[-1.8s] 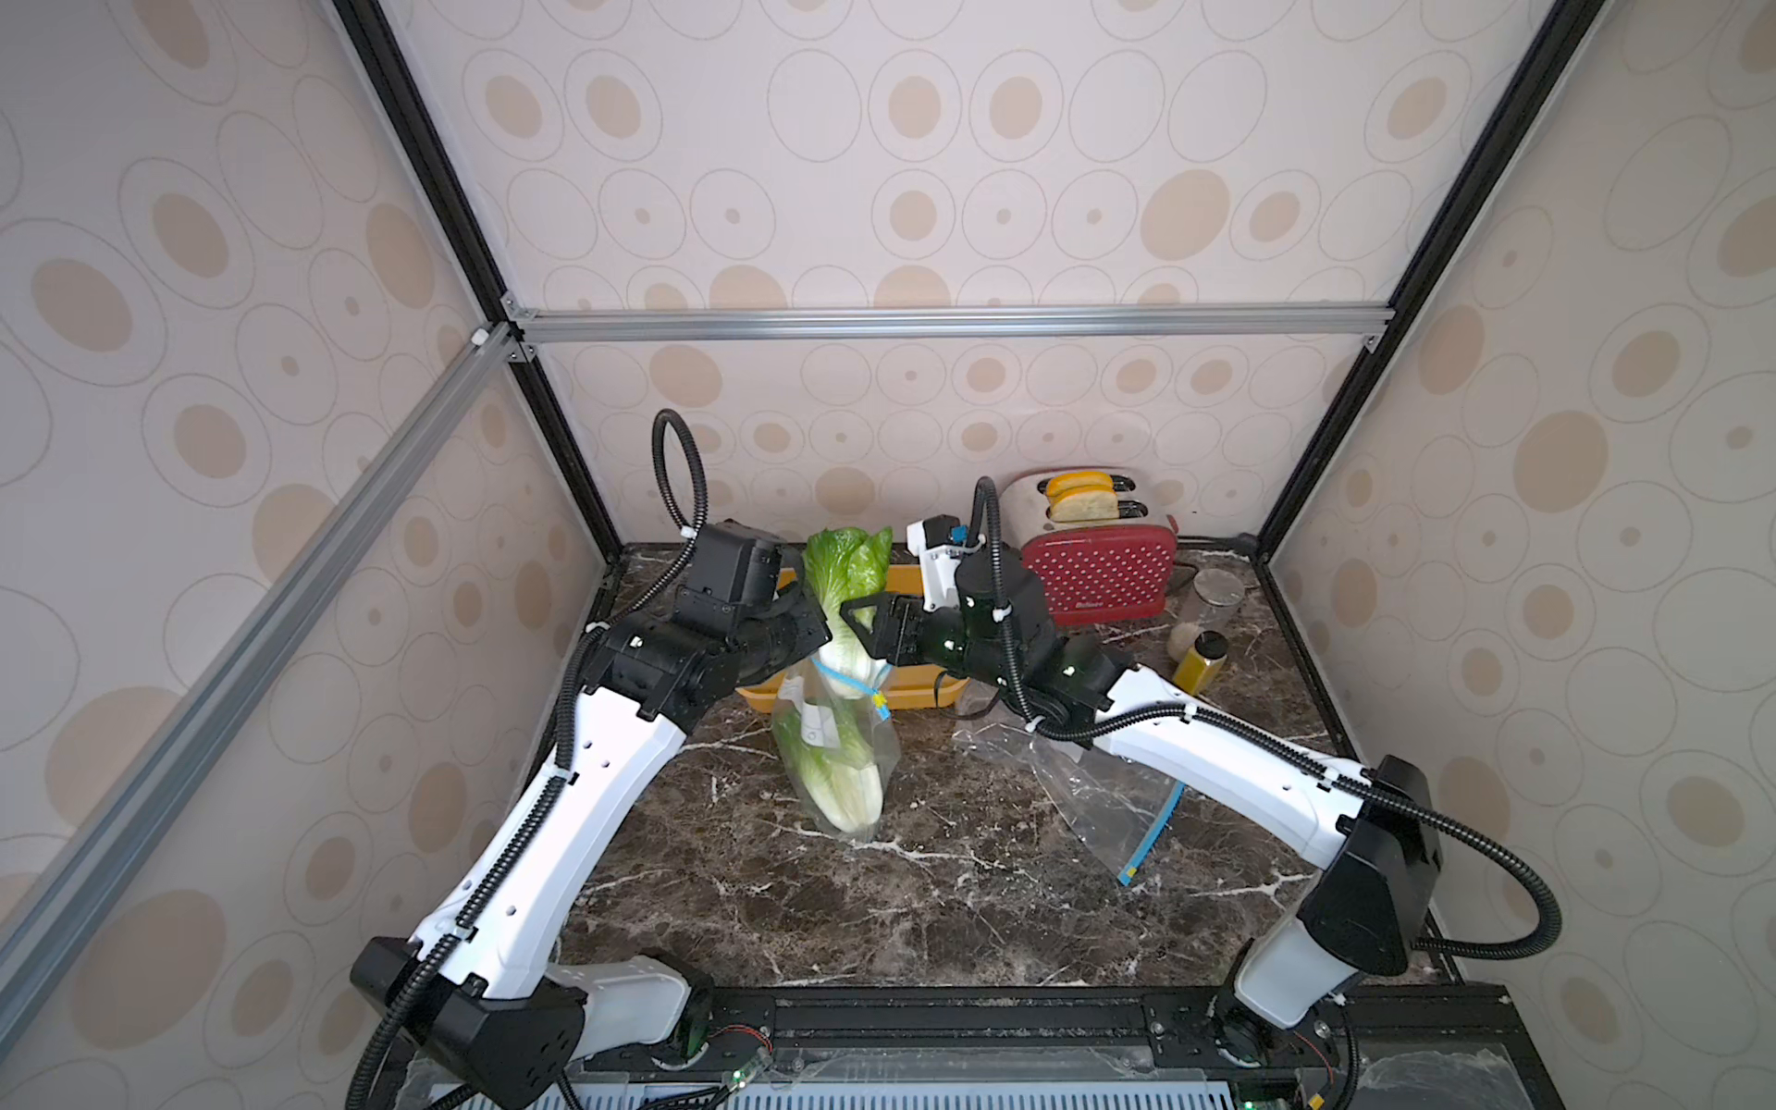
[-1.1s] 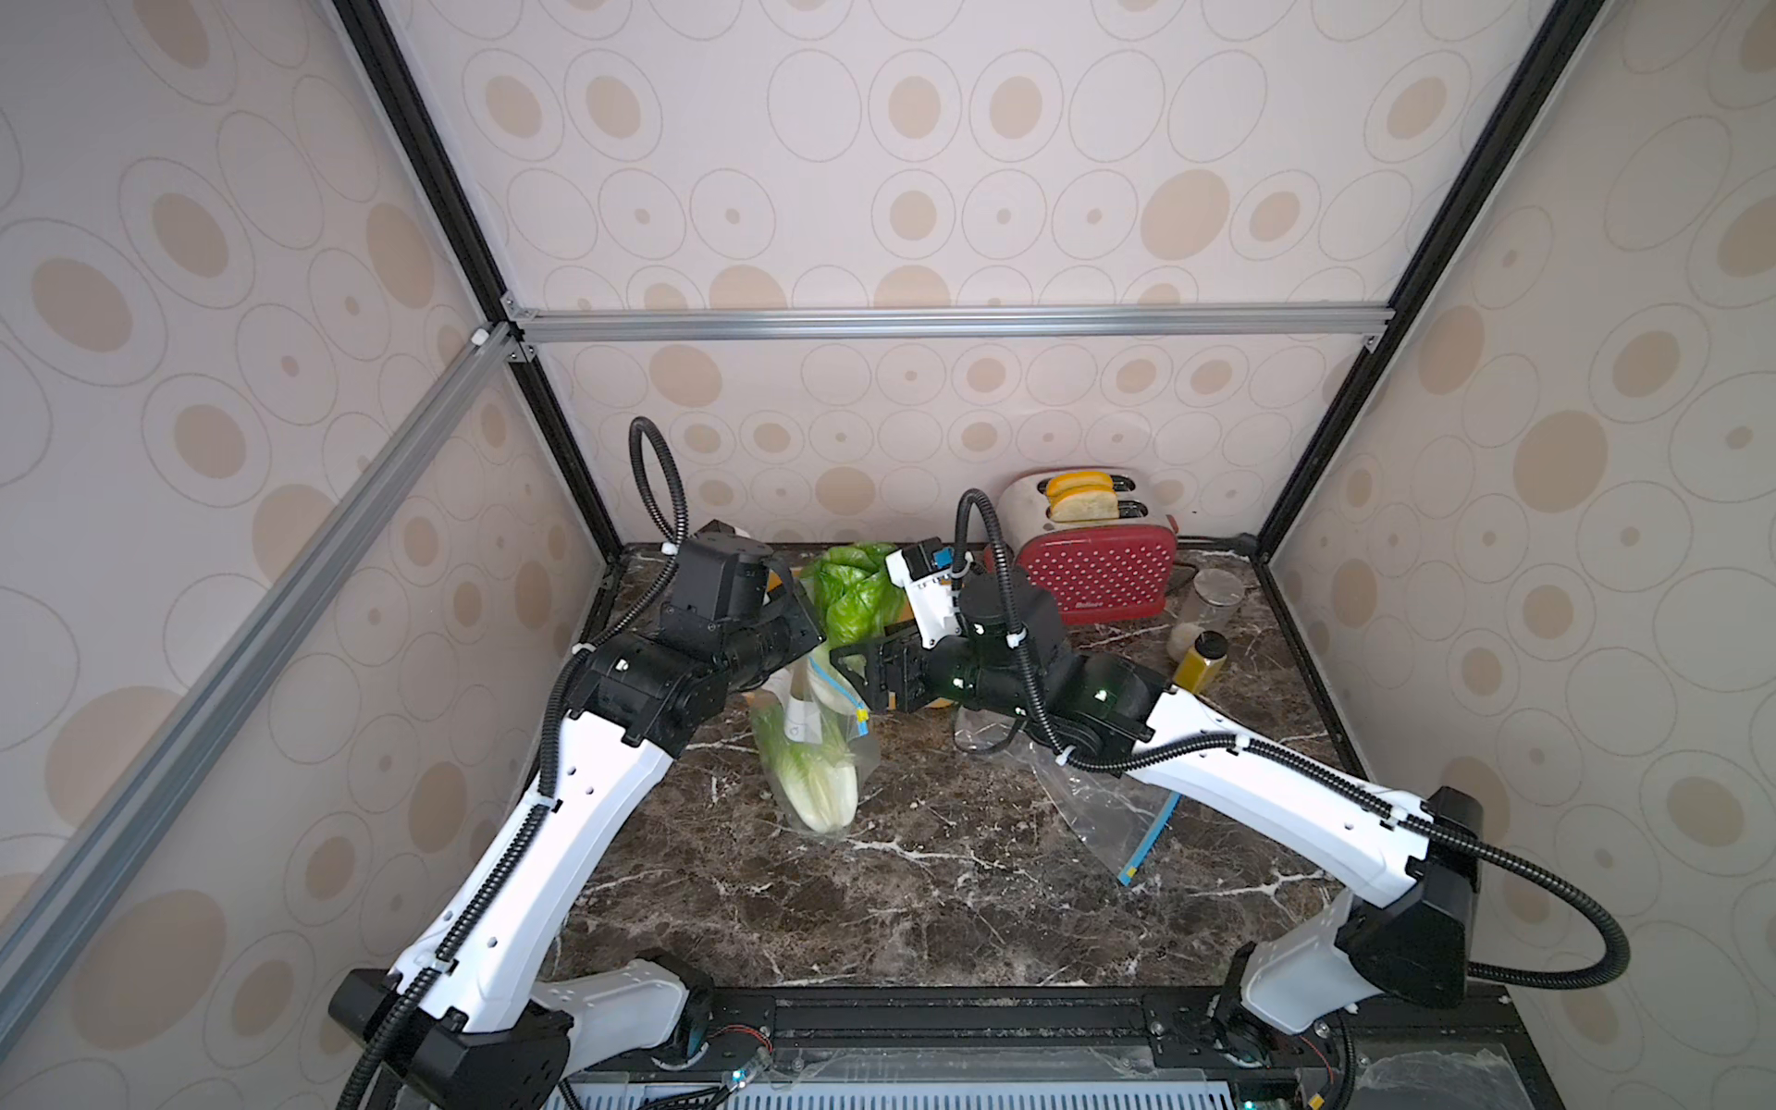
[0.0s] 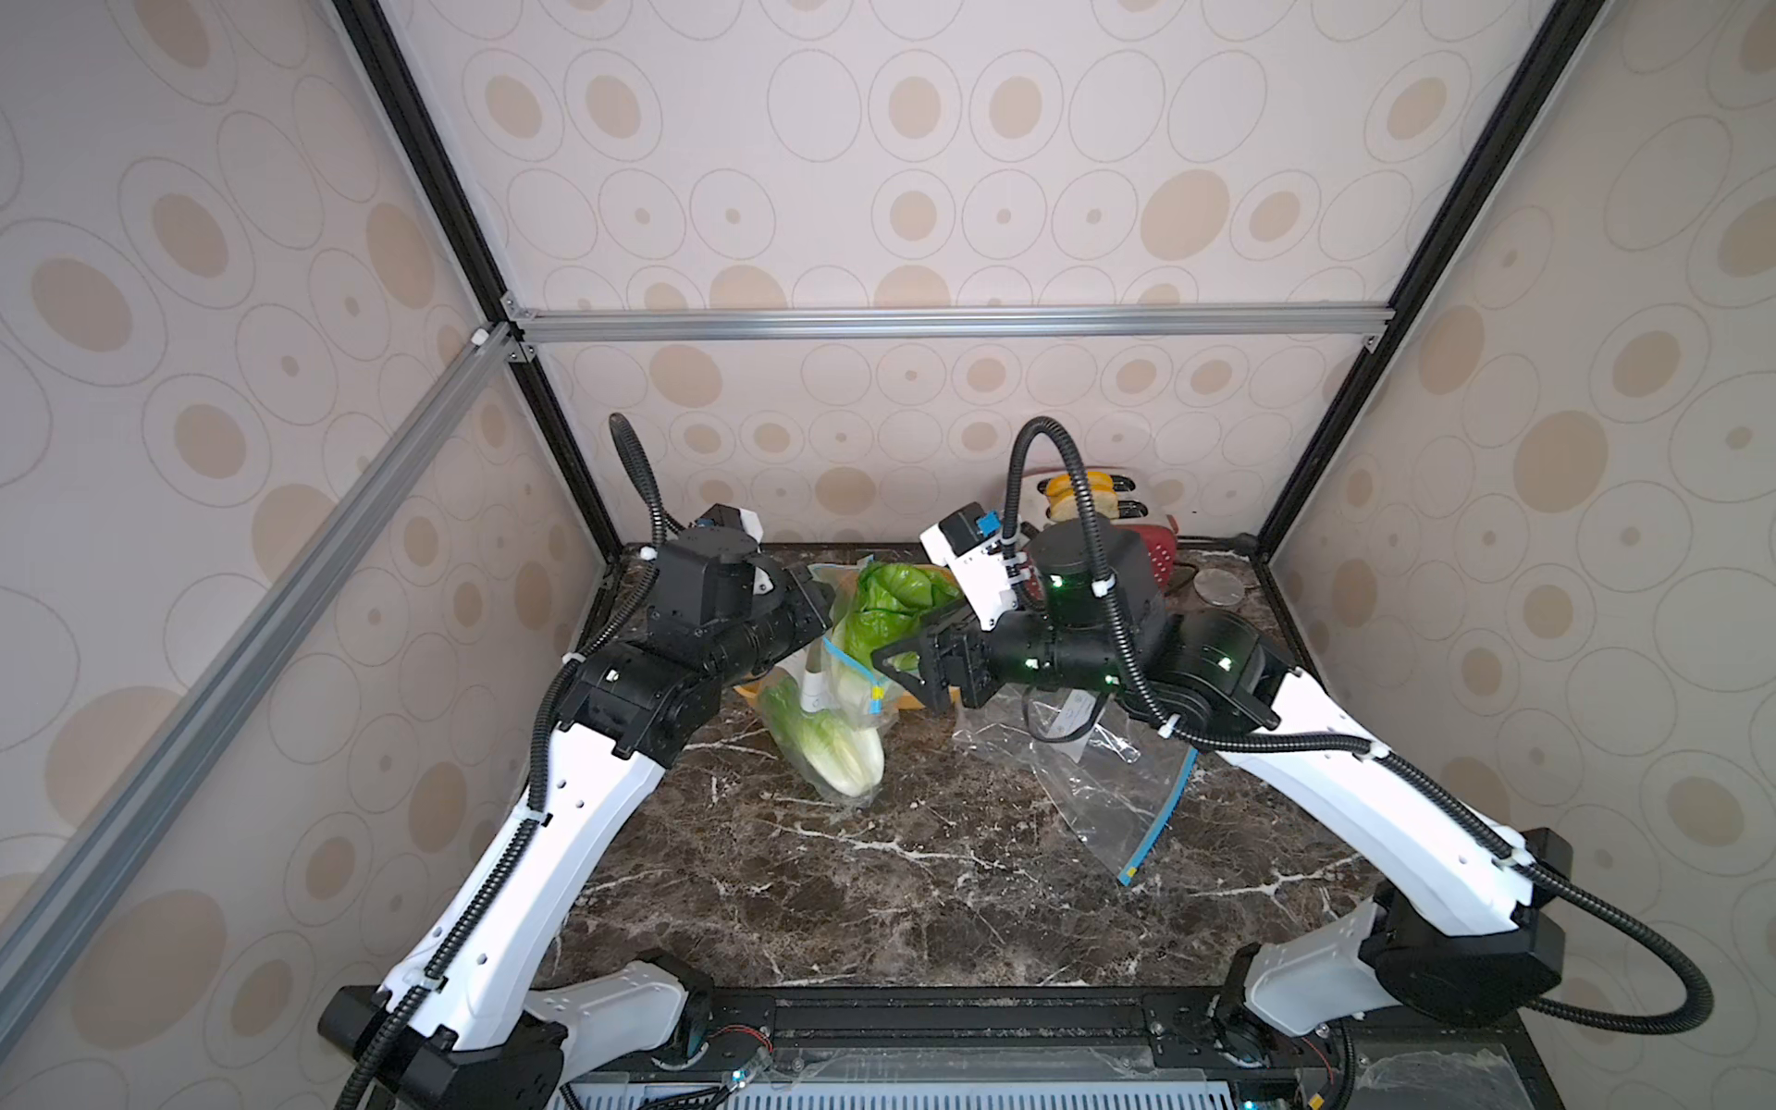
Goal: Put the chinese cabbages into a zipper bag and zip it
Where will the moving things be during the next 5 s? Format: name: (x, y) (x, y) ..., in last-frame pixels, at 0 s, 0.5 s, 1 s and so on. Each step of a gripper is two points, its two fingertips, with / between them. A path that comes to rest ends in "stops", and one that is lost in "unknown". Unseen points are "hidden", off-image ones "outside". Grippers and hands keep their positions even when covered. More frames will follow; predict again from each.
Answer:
pale chinese cabbage: (821, 738) (810, 721) (813, 727) (815, 729) (814, 729) (842, 733) (917, 733) (934, 728) (967, 720) (973, 713) (990, 705)
large leafy chinese cabbage: (877, 630) (882, 660) (880, 669) (868, 680) (870, 682) (878, 691) (915, 704) (940, 710) (974, 704) (981, 696) (1001, 688)
clear zipper bag with blue seal: (827, 710) (833, 691) (835, 697) (831, 697) (839, 692) (872, 685) (917, 686) (938, 685) (968, 679) (975, 668) (985, 661)
clear zipper bag with blue seal: (1085, 755) (1085, 755) (1085, 755) (1085, 755) (1085, 755) (1095, 756) (1127, 759) (1156, 767) (1197, 774) (1213, 777) (1213, 777)
robot's left gripper: (832, 593)/(833, 592) (842, 590)/(842, 589) (854, 596)/(855, 595) (854, 596)/(855, 595) (856, 595)/(856, 594) (829, 602)/(830, 602) (866, 606)/(871, 604) (785, 612)/(836, 621) (830, 666)/(870, 686) (877, 661)/(907, 682) (893, 655)/(910, 666)
robot's right gripper: (876, 657)/(924, 624) (980, 633)/(1024, 633) (926, 655)/(965, 655) (908, 669)/(938, 668) (903, 673)/(909, 674) (937, 634)/(939, 634) (947, 650)/(949, 650) (997, 615)/(999, 615) (1012, 610)/(1014, 611) (1013, 588)/(1014, 589) (1011, 581)/(1011, 582)

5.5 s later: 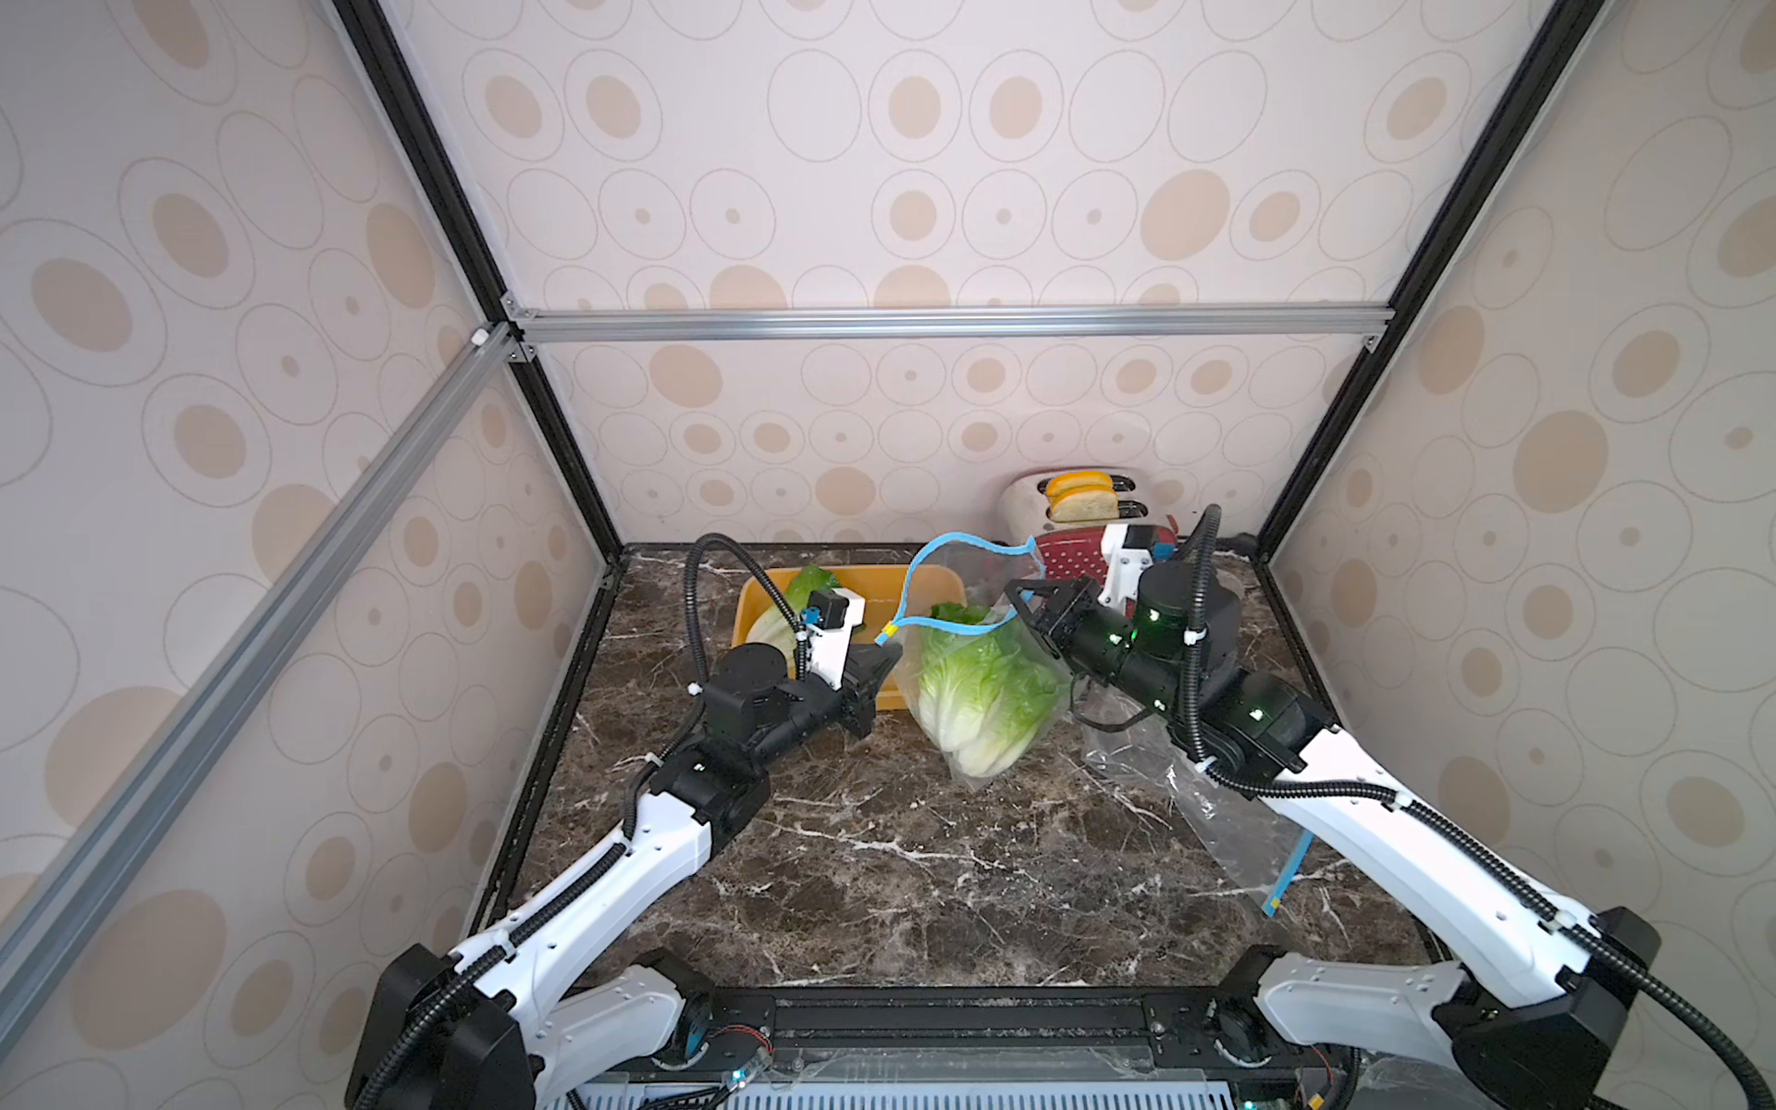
pale chinese cabbage: (974, 708) (936, 722) (918, 748) stops
large leafy chinese cabbage: (985, 691) (943, 708) (926, 731) stops
clear zipper bag with blue seal: (977, 663) (957, 681) (957, 715) stops
robot's right gripper: (1010, 584)/(1011, 585) (1025, 591)/(1042, 604) (955, 619)/(973, 604) (916, 647)/(922, 623) (905, 663)/(907, 653) (907, 658)/(908, 653) stops

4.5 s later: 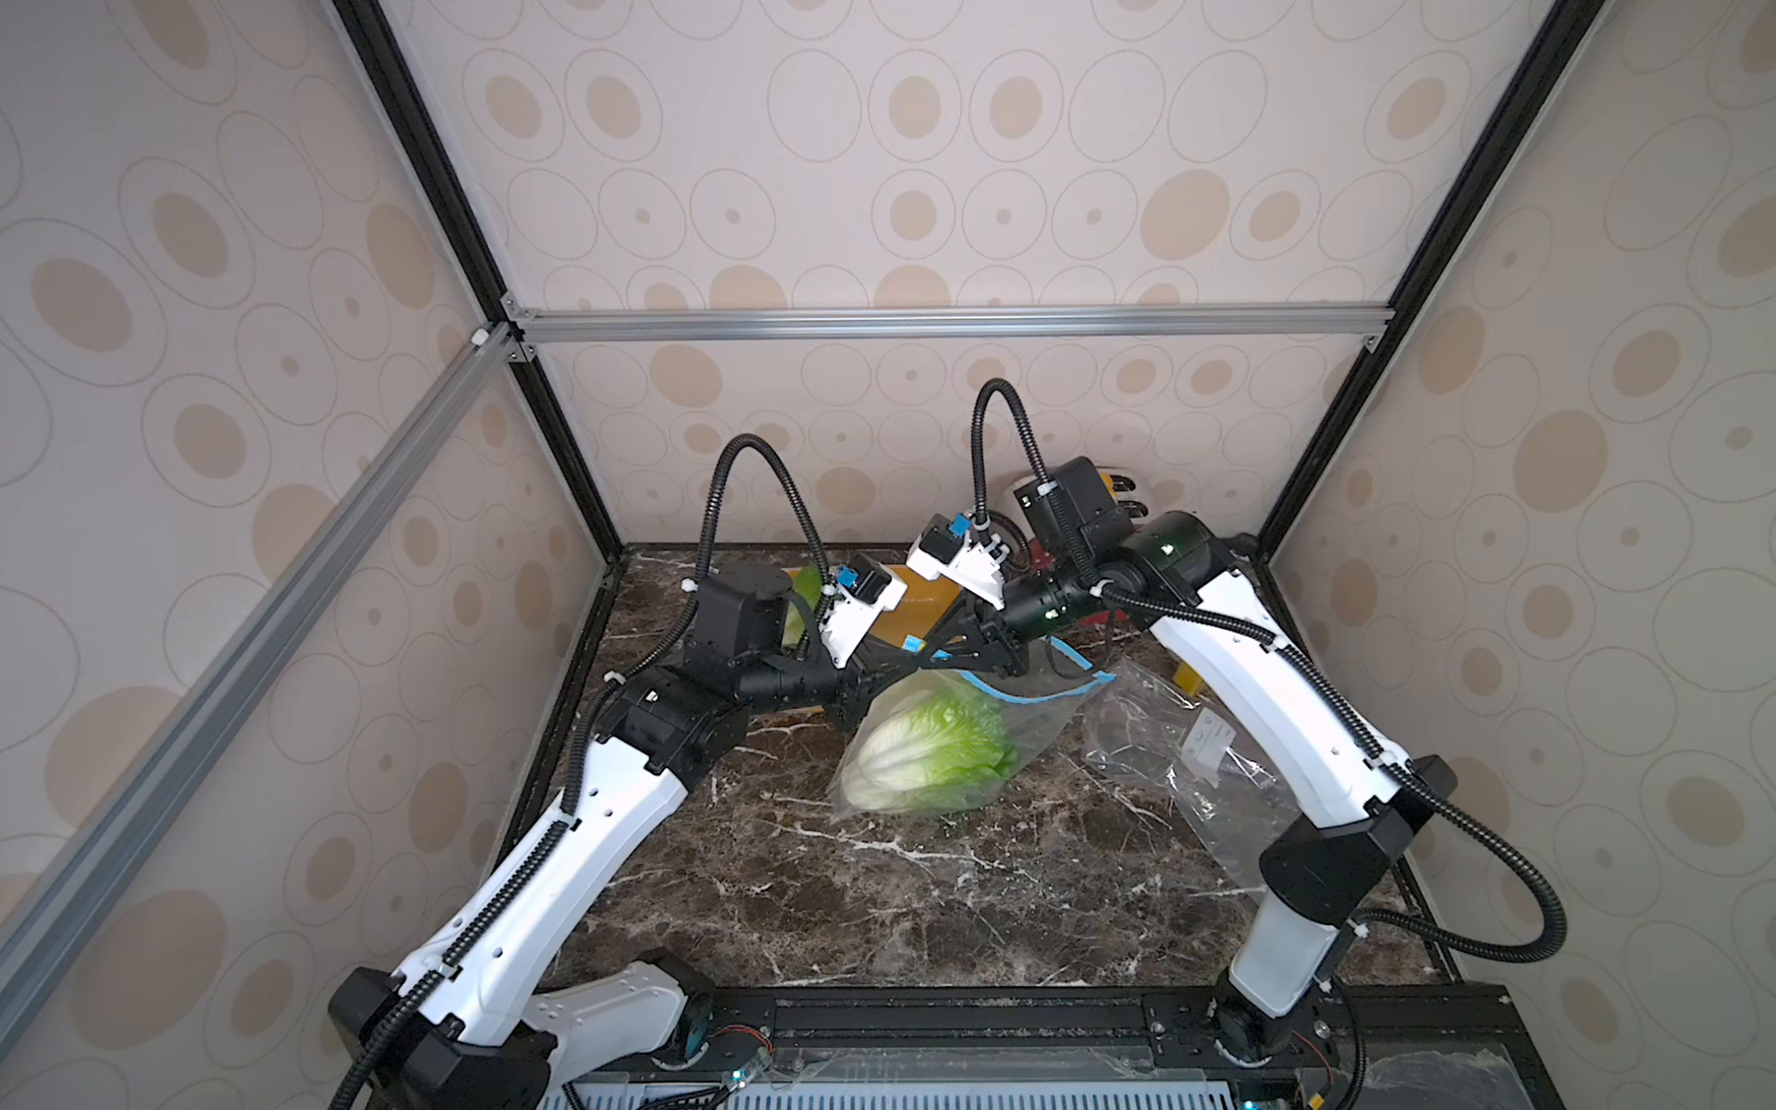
pale chinese cabbage: (924, 758) (921, 758) (899, 785) (877, 763) (887, 766) (862, 761) (751, 758) (666, 776) (599, 790) (609, 787) (619, 783)
large leafy chinese cabbage: (932, 744) (930, 744) (913, 755) (888, 733) (891, 729) (869, 724) (791, 721) hidden hidden hidden hidden
clear zipper bag with blue seal: (960, 724) (957, 724) (943, 735) (913, 716) (907, 715) (880, 712) (784, 710) (680, 735) (604, 756) (641, 762) (678, 768)
robot's left gripper: (917, 663)/(917, 664) (913, 659)/(914, 659) (898, 652)/(899, 652) (832, 628)/(833, 628) (802, 630)/(803, 630) (797, 633)/(798, 633) (785, 613)/(786, 613) (659, 599)/(661, 598) (570, 626)/(571, 626) (708, 710)/(708, 710) (755, 778)/(756, 778)
robot's right gripper: (919, 662)/(920, 655) (920, 658)/(921, 653) (931, 659)/(932, 654) (980, 672)/(981, 668) (1023, 677)/(1025, 673) (1031, 674)/(1034, 670) (1024, 674)/(1034, 657) (1016, 637)/(1035, 620) stops

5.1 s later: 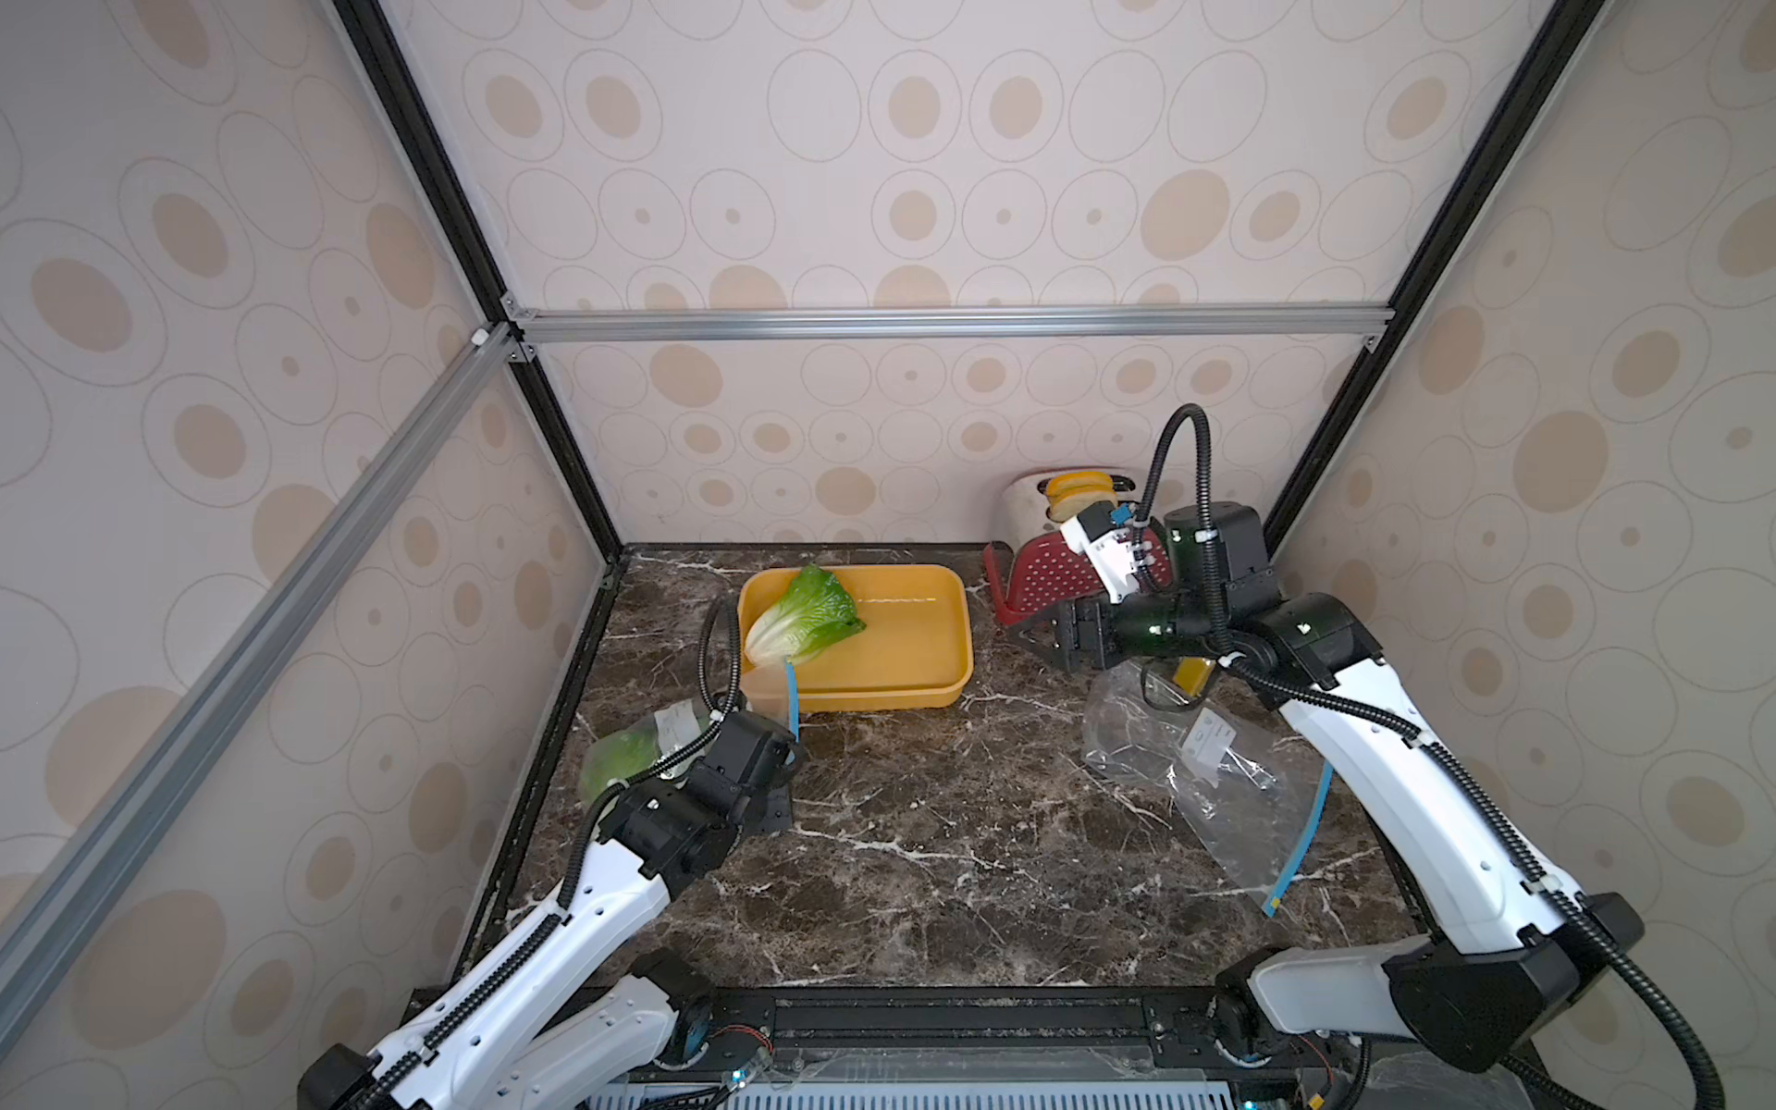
pale chinese cabbage: (622, 783) (618, 789) (615, 796) (601, 805) stops
clear zipper bag with blue seal: (685, 769) (687, 774) (688, 780) (678, 791) stops
clear zipper bag with blue seal: (1213, 777) (1213, 777) (1213, 777) (1213, 777) (1202, 779) (1179, 783) (1177, 783) (1165, 771) (1099, 772) (1015, 785) (967, 803)
robot's left gripper: (761, 788)/(762, 787) (782, 712)/(826, 707) (789, 748)/(819, 740) (731, 798)/(758, 786) (849, 707)/(886, 701) (963, 682)/(1005, 682) (1043, 701)/(1086, 711) (1066, 724)/(1067, 724) (1023, 726)/(1024, 726) (918, 760)/(919, 760) (860, 811)/(861, 811)
robot's right gripper: (1011, 633)/(1047, 621) (1017, 635)/(1059, 624) (1043, 640)/(1106, 638) (1136, 674)/(1210, 696) (1127, 723)/(1190, 758) (1086, 743)/(1142, 768) (1144, 725)/(1208, 760) (1139, 725)/(1201, 760) (1140, 721)/(1200, 757) (1129, 749)/(1185, 789) (1081, 787)/(1127, 829)

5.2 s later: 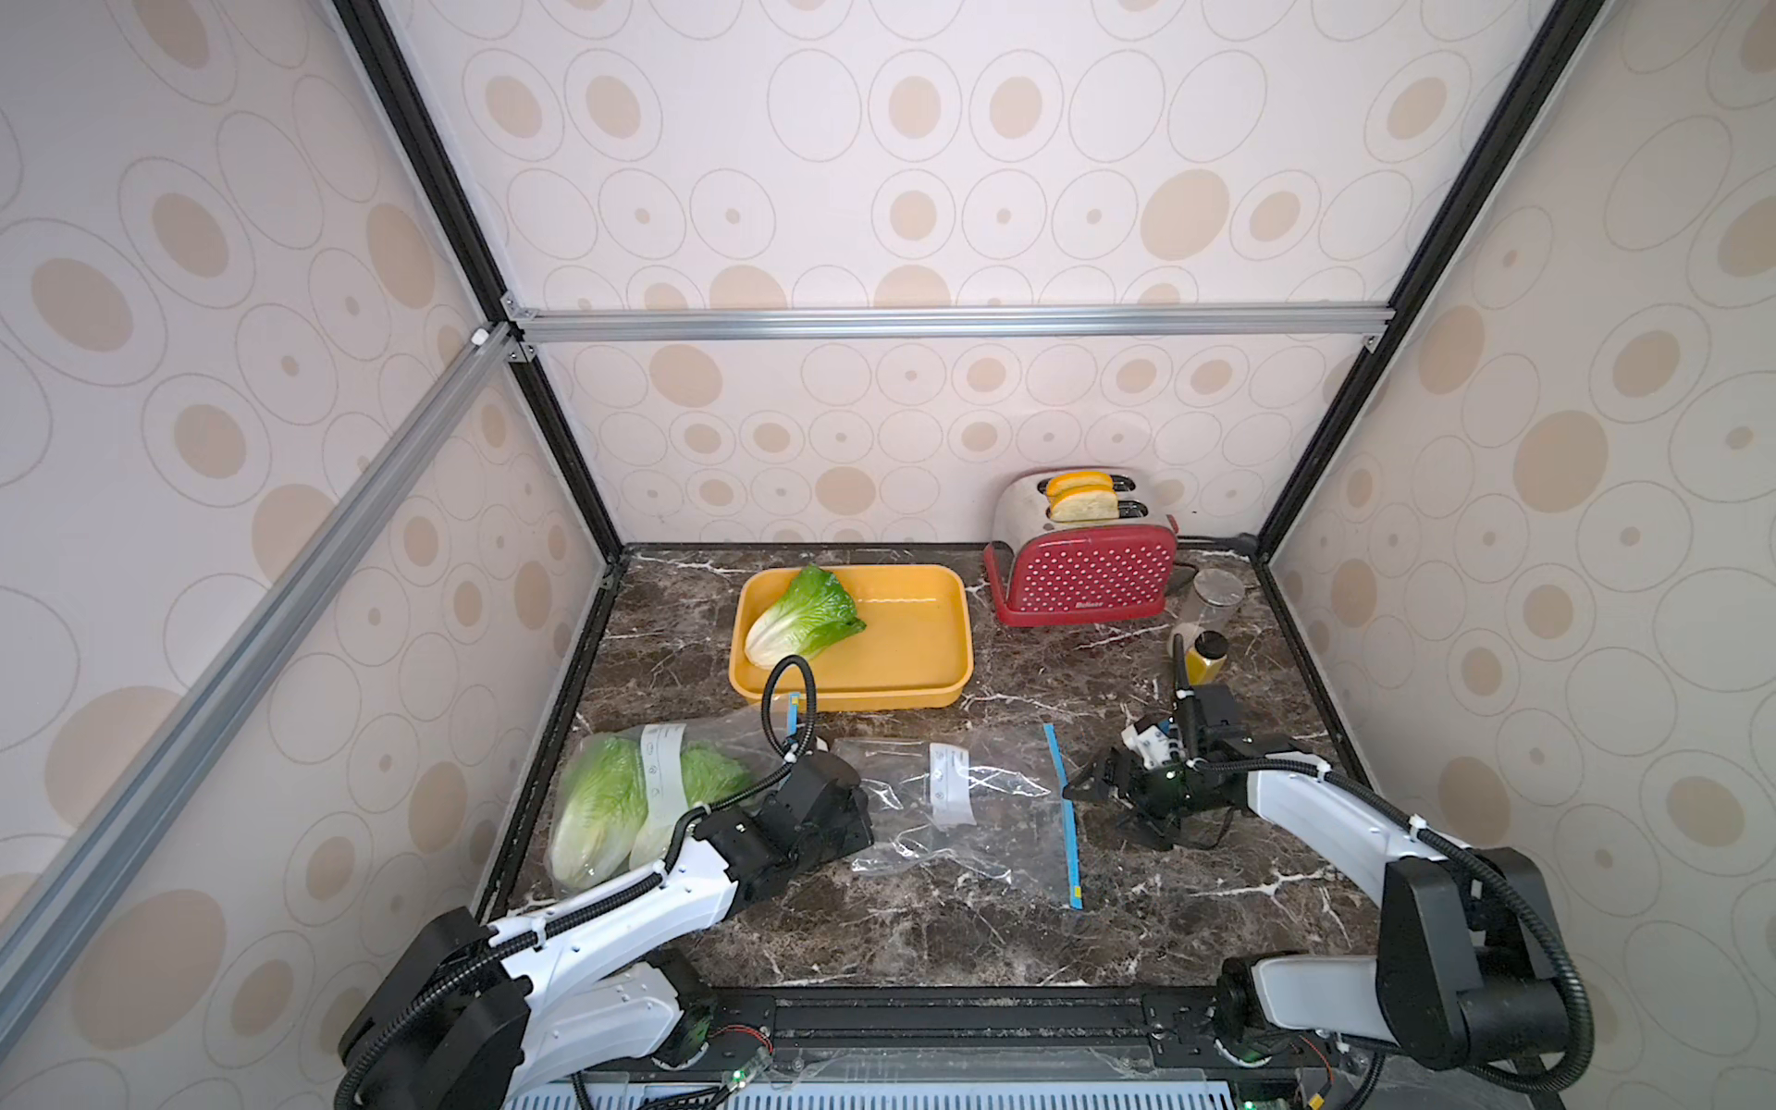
clear zipper bag with blue seal: (957, 810) (957, 810) (957, 803) (957, 804) (962, 780) (958, 763) (953, 749) (943, 765) (933, 763) (923, 751) (919, 744)
robot's left gripper: (860, 819)/(860, 818) (860, 824)/(861, 824) (862, 829)/(863, 828) (864, 831)/(865, 831) (862, 832)/(863, 832) (856, 773)/(905, 764) (946, 688)/(997, 687) (986, 673)/(1034, 679) (977, 685)/(1009, 691) (969, 669)/(1015, 674) (979, 674)/(1025, 680)
robot's right gripper: (1065, 793)/(1106, 830) (1039, 804)/(1074, 832) (1038, 790)/(1056, 805) (1038, 805)/(1046, 809) (1056, 787)/(1057, 788) (1055, 739)/(1057, 740) (1030, 738)/(1032, 738) (1019, 725)/(1020, 725) (1010, 723)/(1011, 722) (1003, 715)/(1004, 714) (997, 704)/(998, 703)

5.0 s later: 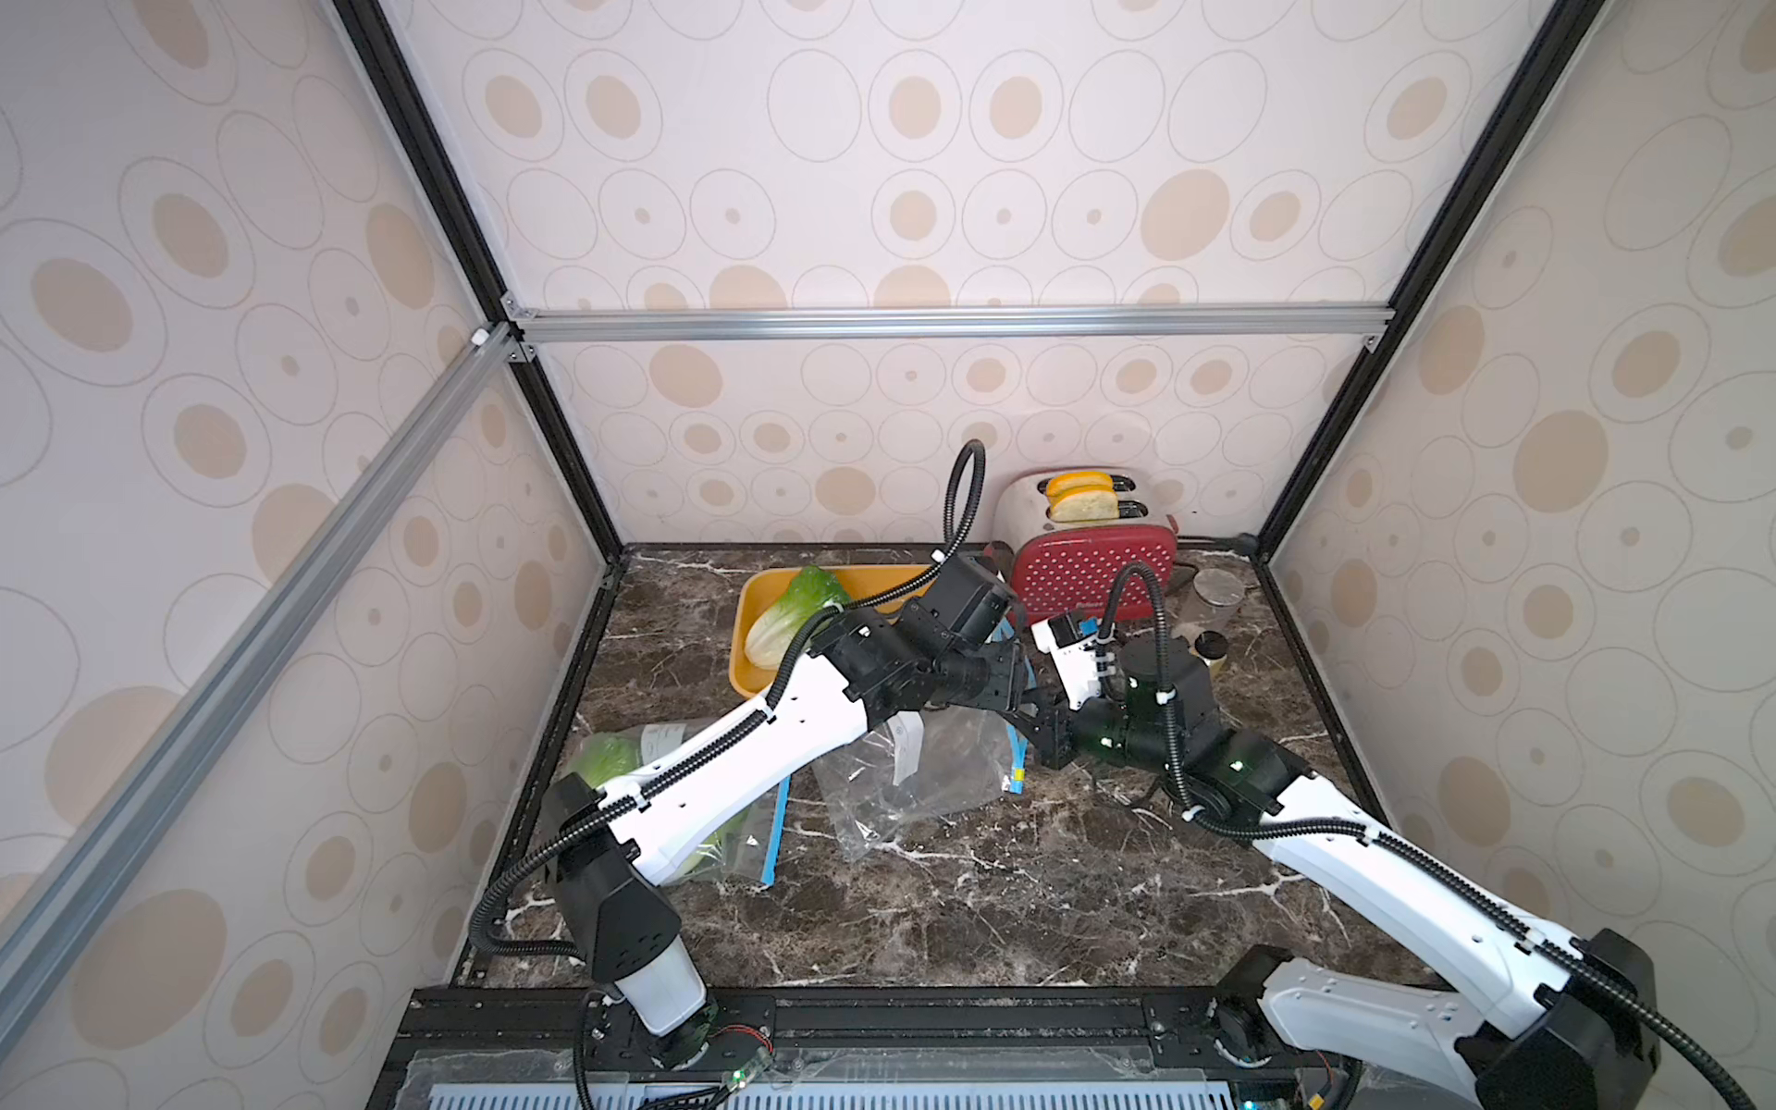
small green-tipped chinese cabbage: (802, 619) (802, 619) (802, 619) (802, 619) (802, 619) (830, 624) (857, 630) (902, 652) stops
clear zipper bag with blue seal: (919, 744) (916, 744) (907, 746) (871, 745) (835, 744) (824, 742) (813, 741) (808, 730) (824, 737) stops
yellow tray: (852, 635) (852, 635) (852, 635) (852, 635) (852, 635) (878, 647) (905, 658) (954, 679) stops
robot's left gripper: (979, 674)/(1025, 680) (987, 680)/(1006, 683) (985, 685)/(986, 685) (900, 679)/(902, 679) (835, 677)/(836, 677) (808, 678)/(810, 678) (788, 668)/(789, 668) (776, 657)/(778, 657) (826, 671)/(827, 671) stops
robot's right gripper: (997, 704)/(998, 703) (991, 710)/(993, 709) (978, 713)/(985, 709) (991, 657)/(1027, 653) (949, 678)/(1005, 681) (959, 666)/(1014, 671) (1010, 706)/(1067, 712) (1076, 727)/(1137, 741) (943, 649)/(1000, 677) (911, 643)/(958, 681) (905, 628)/(946, 664)

